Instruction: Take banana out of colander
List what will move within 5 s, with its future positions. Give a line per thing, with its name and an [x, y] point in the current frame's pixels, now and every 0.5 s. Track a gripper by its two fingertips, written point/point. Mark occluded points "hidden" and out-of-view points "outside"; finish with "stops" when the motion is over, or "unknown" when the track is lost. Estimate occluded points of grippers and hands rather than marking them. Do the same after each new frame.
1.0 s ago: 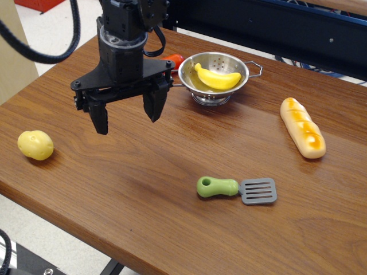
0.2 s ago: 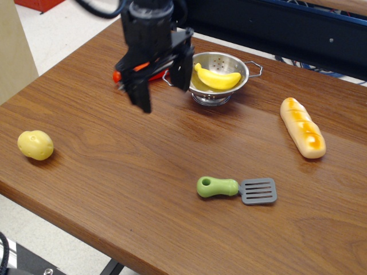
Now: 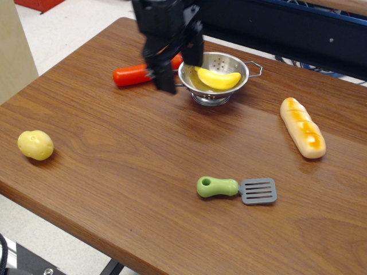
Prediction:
yellow toy banana: [217, 78] [217, 78] [217, 78] [217, 78] [217, 78] [216, 79] [211, 83] [215, 57] [197, 68] [160, 122] [121, 179]
black robot gripper: [171, 93]/[196, 66] [204, 65]/[215, 37] [234, 73]/[236, 46] [222, 88]/[226, 61] [220, 91]/[225, 64] [214, 92]/[220, 71] [205, 94]/[211, 81] [207, 70]/[213, 57] [182, 81]/[194, 69] [145, 135]/[160, 120] [102, 191]/[120, 175]

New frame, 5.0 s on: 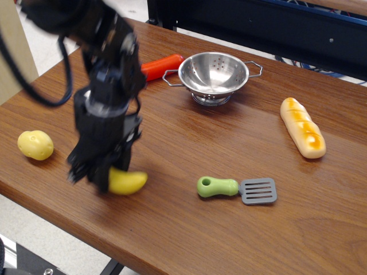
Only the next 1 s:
black robot gripper: [102, 191]/[120, 175] [99, 182]/[128, 161] [105, 160]/[143, 134]

